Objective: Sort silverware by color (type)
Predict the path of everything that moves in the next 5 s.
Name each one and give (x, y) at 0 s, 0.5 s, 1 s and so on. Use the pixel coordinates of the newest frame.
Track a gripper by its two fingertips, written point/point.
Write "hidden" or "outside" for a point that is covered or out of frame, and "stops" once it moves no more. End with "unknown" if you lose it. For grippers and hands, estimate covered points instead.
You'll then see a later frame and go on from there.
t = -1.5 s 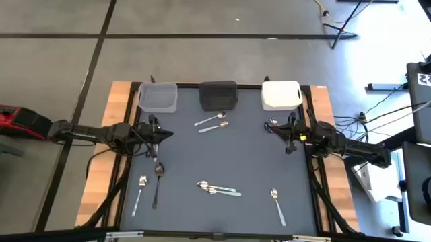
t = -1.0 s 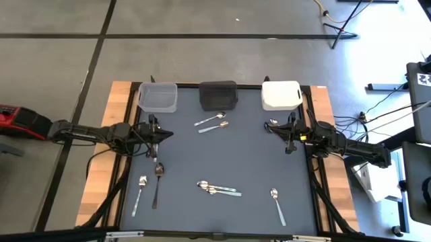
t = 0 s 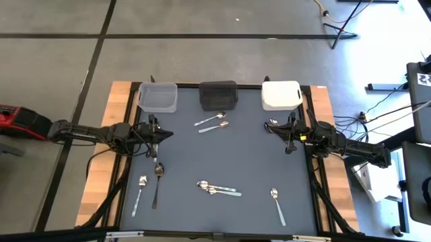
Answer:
large dark spoon: (279, 135) (279, 135) (279, 135) (279, 135) (279, 135) (279, 135) (278, 134) (276, 119) hidden (283, 91) (279, 95)
robot's left gripper: (173, 134)/(173, 134) (173, 131)/(173, 131) (168, 124)/(168, 124) (173, 125)/(173, 125) stops
robot's right gripper: (271, 128)/(271, 128) (271, 128)/(271, 128) (272, 123)/(272, 123) (272, 118)/(272, 118) (274, 134)/(278, 130) (276, 136)/(280, 132) (277, 134)/(277, 134) (272, 118)/(272, 118) (278, 91)/(278, 91) (281, 88)/(281, 87) (281, 91)/(283, 89)

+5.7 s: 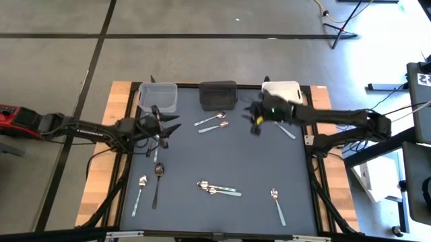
large dark spoon: (158, 184) (158, 184) (158, 184) (158, 184) (158, 184) (159, 183) (158, 183) (167, 175) (196, 155) (216, 149) (218, 147)
robot's left gripper: (180, 117)/(182, 124) (183, 124)/(186, 130) (163, 164)/(167, 169) (159, 158)/(163, 164) (158, 160)/(161, 165) (161, 164)/(164, 169) (164, 166)/(165, 169) (176, 168)/(176, 168) (202, 146)/(202, 146) (218, 142)/(218, 142) (218, 143)/(218, 143)
robot's right gripper: (241, 116)/(243, 110) (235, 135)/(235, 128) (235, 144)/(235, 138) (235, 143)/(235, 136) (235, 143)/(235, 136) (235, 143)/(235, 136) (235, 143)/(235, 137) (235, 144)/(235, 137) (230, 147)/(229, 138) (221, 148)/(220, 138) (215, 149)/(214, 144)

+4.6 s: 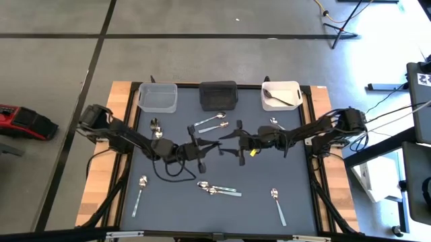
large dark spoon: (220, 148) (218, 147) (230, 124) (265, 95) (277, 77) (279, 79) (279, 85) (278, 91) stops
robot's left gripper: (218, 142)/(219, 142) (217, 140)/(217, 140) (211, 133)/(213, 138) (211, 134)/(214, 141) (211, 133)/(213, 139) (208, 135)/(211, 141) (188, 132)/(191, 137) (156, 133)/(161, 136) (148, 135)/(154, 138) (149, 135)/(153, 138) (150, 134)/(151, 134)
robot's right gripper: (219, 149)/(219, 139) (215, 148)/(215, 145) (220, 136)/(220, 136) (263, 93)/(263, 93) (277, 82)/(277, 82) (281, 83)/(282, 82) (273, 82)/(278, 78) (245, 100)/(247, 93) (236, 116)/(238, 109) stops

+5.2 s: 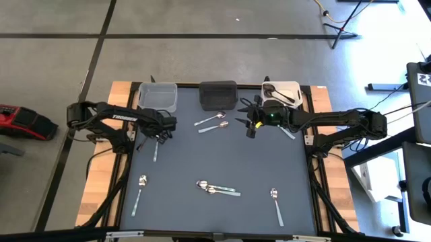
large dark spoon: (150, 134) (163, 127) (207, 127) (213, 125) (219, 126) (218, 128) (238, 112) hidden (278, 93) stops
robot's left gripper: (149, 132)/(150, 132) (166, 125)/(166, 125) (205, 127)/(205, 127) (209, 123)/(209, 123) (214, 128)/(214, 128) (215, 130)/(216, 133) (213, 137)/(214, 144) stops
robot's right gripper: (236, 118)/(237, 111) (238, 118)/(240, 111) (230, 126)/(230, 117) (219, 130)/(221, 119) (215, 126)/(217, 119) (217, 126)/(217, 126) (237, 109)/(237, 109) (270, 85)/(270, 85) (287, 85)/(287, 85) (284, 90)/(286, 88) (277, 93)/(284, 85)

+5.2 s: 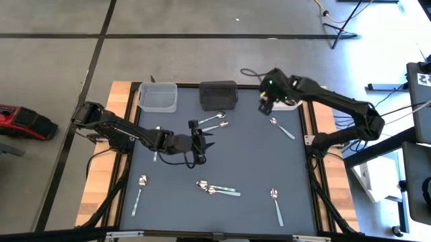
small silver spoon: (214, 127) (214, 127) (214, 127) (214, 127) (216, 129) (220, 131) (222, 120) (219, 98) (218, 94) (218, 99) (218, 99)
robot's left gripper: (213, 134)/(214, 141) (208, 127)/(210, 133) (208, 124)/(210, 129) (209, 128)/(210, 131) (212, 131)/(212, 133) (215, 133)/(216, 135) (218, 122)/(218, 124) (214, 99)/(214, 101) (213, 92)/(215, 95) (217, 108)/(219, 114) (219, 144)/(219, 150)
robot's right gripper: (260, 101)/(265, 93) (237, 128)/(238, 119) (236, 130)/(236, 122) (235, 131)/(236, 123) (232, 132)/(233, 123) (233, 133)/(233, 125) (242, 134)/(242, 125) (243, 135)/(243, 126) (243, 134)/(242, 125) (241, 136)/(240, 127) (239, 157)/(237, 148)

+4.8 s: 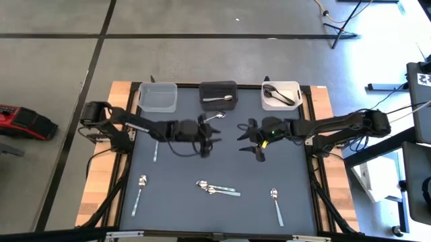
small silver spoon: (223, 192) (223, 192) (222, 191) (222, 190) (222, 190) (222, 183) (222, 148) (221, 112) (221, 90) stops
robot's left gripper: (221, 134)/(221, 140) (214, 156)/(215, 162) (205, 181)/(205, 188) (203, 189)/(202, 195) (203, 190)/(201, 197) (199, 176)/(198, 183) (189, 165)/(188, 172) (186, 165)/(186, 171) (189, 155)/(190, 161) (191, 147)/(192, 155) (192, 145)/(193, 153)
robot's right gripper: (239, 150)/(238, 141) (236, 168)/(234, 159) (232, 193)/(230, 184) (223, 196)/(222, 187) (224, 191)/(224, 187) (225, 188)/(225, 188) (219, 164)/(219, 164) (218, 115)/(218, 114) (225, 84)/(225, 83) (222, 81)/(222, 80) (219, 88)/(220, 87)

